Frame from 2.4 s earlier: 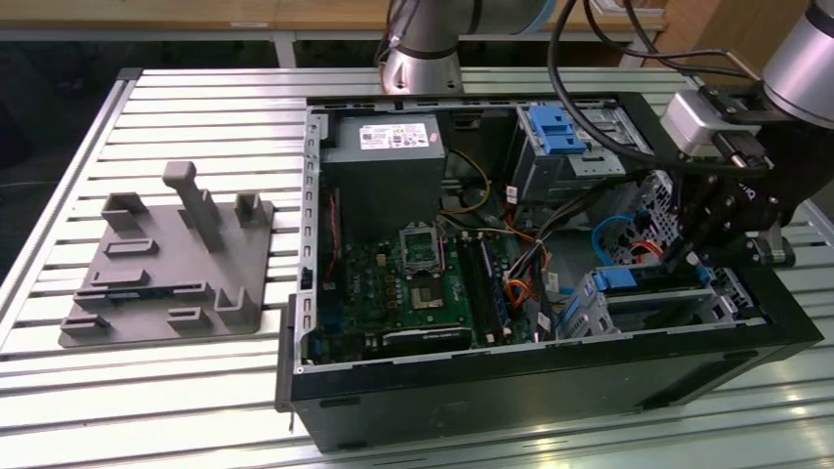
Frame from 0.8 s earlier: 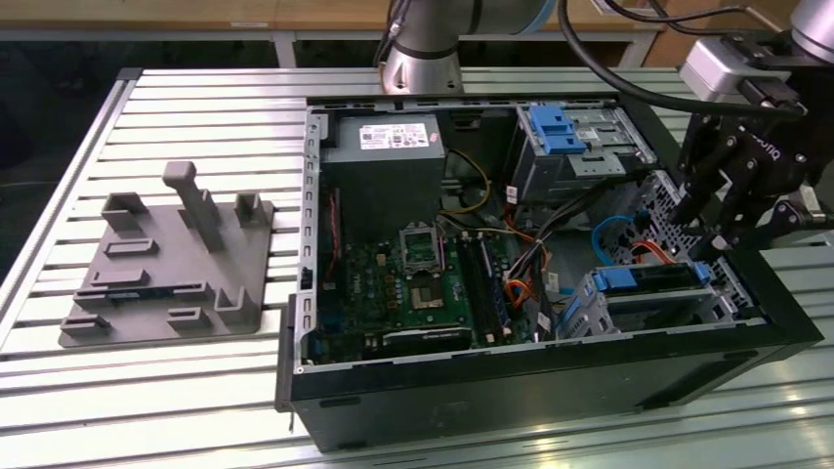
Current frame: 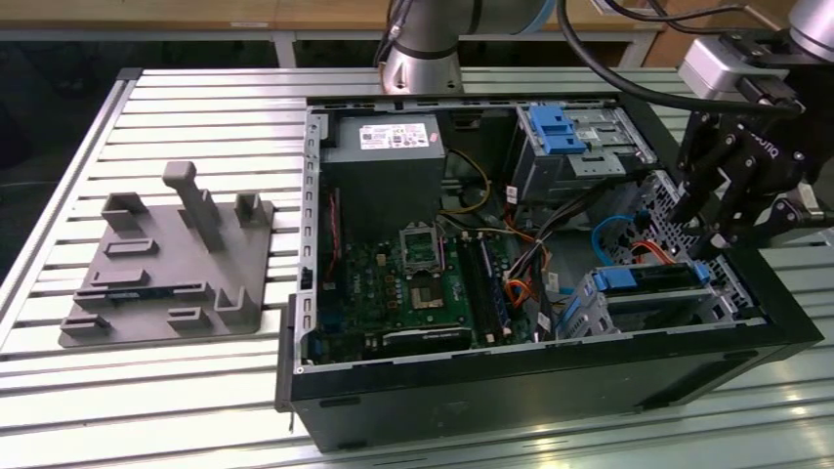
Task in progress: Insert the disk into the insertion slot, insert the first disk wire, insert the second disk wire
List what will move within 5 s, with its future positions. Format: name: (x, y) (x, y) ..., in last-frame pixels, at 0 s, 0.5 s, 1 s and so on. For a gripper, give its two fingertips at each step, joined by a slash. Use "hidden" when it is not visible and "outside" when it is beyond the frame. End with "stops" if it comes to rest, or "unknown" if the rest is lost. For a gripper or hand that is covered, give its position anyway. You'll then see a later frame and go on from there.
gripper: (677, 225)/(697, 258) (677, 225)/(697, 257) (674, 221)/(695, 253) (670, 217)/(690, 247) (673, 227)/(697, 255) (683, 229)/(708, 256) (677, 225)/(700, 252) (666, 215)/(688, 239) (663, 211)/(685, 235) (658, 212)/(681, 235) (654, 212)/(678, 235)

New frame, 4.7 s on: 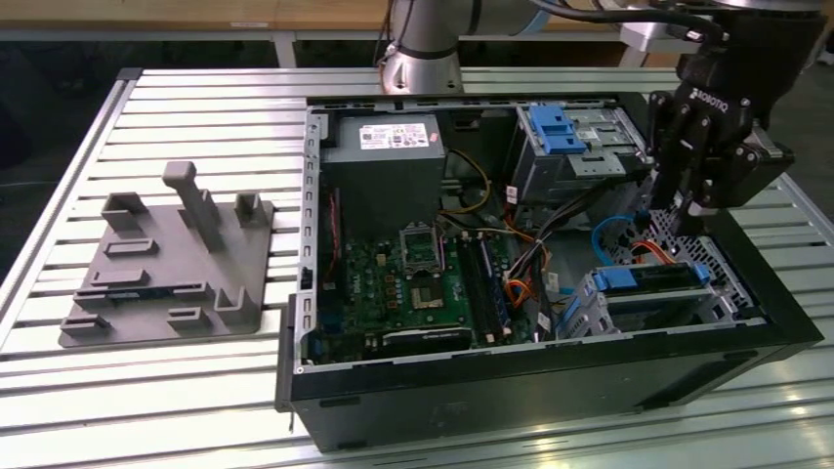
gripper: (656, 212)/(679, 235) (653, 212)/(678, 236) (652, 211)/(679, 234) (646, 209)/(673, 231) (646, 213)/(675, 234) (634, 216)/(664, 237) (631, 215)/(661, 235) stops

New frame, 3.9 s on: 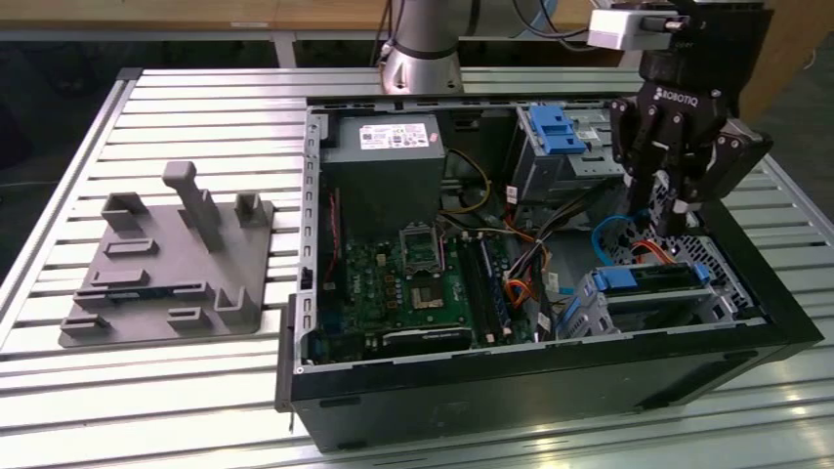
gripper: (633, 218)/(664, 236) (634, 217)/(664, 234) (636, 219)/(660, 232) (632, 216)/(655, 230) (635, 219)/(650, 228) (637, 220)/(648, 227) stops

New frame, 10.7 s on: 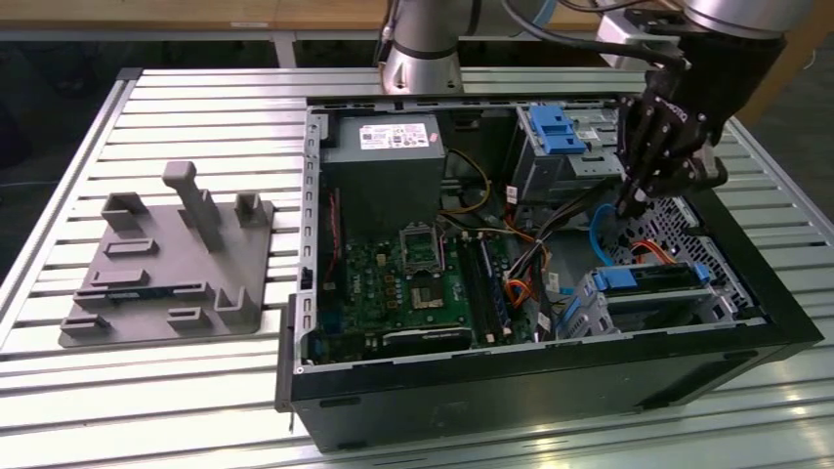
blue SATA cable: (606, 225) (610, 225) (613, 227) (616, 229) (617, 233) (619, 237) stops
gripper: (621, 211)/(624, 215) (626, 212)/(629, 217) (638, 215)/(641, 219) (641, 220)/(644, 225) (646, 229)/(649, 234) (651, 240)/(654, 245) (652, 252)/(655, 258) stops

